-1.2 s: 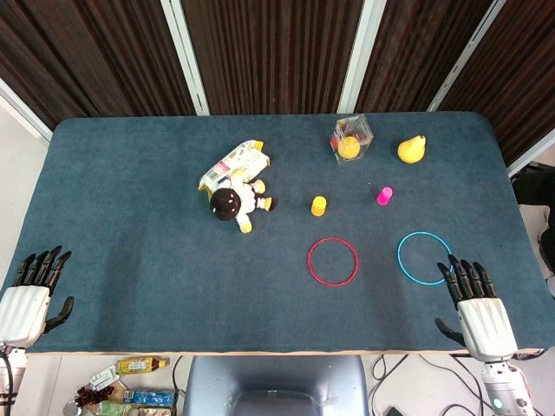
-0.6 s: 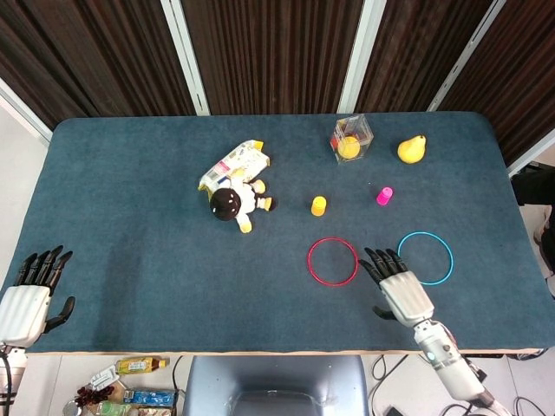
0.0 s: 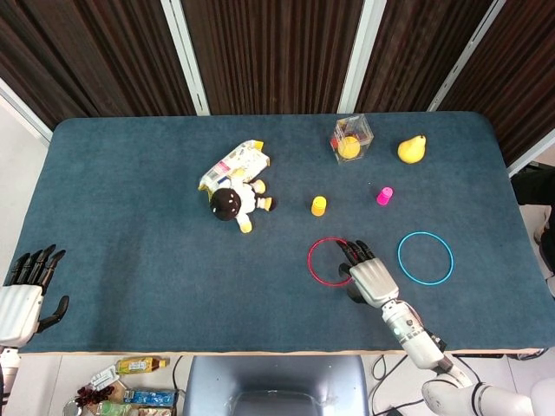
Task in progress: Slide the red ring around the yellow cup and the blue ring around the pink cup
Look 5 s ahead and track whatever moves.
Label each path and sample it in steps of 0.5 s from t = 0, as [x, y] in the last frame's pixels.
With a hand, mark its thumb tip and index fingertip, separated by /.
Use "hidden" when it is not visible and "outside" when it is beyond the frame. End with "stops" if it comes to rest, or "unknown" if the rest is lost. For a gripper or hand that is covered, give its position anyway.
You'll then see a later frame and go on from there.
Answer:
red ring: [332, 262] [332, 262] [331, 264] [328, 265] [324, 261] [321, 227] [325, 202] [327, 204] [326, 209] stops
right robot hand: [342, 265]/[337, 241] [338, 267]/[332, 243] [338, 269]/[331, 245] [337, 270]/[330, 245] [336, 265]/[329, 239] [333, 233]/[328, 205] [335, 207]/[332, 179] [336, 223]/[329, 184] [359, 273]/[348, 229] [417, 307]/[411, 278] [443, 297]/[442, 276]

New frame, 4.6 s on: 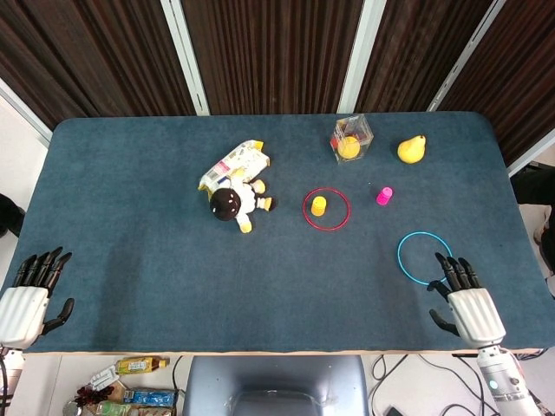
blue ring: [425, 258] [425, 258] [425, 258] [424, 258] [424, 257] [428, 257] [429, 256] [422, 242] [415, 208] [397, 194] [384, 191]
right robot hand: [431, 311]/[428, 287] [446, 294]/[445, 273] [445, 273]/[446, 251] [436, 265]/[437, 240] [433, 266]/[432, 241] [432, 267]/[431, 242] [431, 265]/[430, 240] [423, 251]/[423, 225] [401, 214]/[400, 188] [387, 218]/[385, 194] [384, 222]/[379, 190]

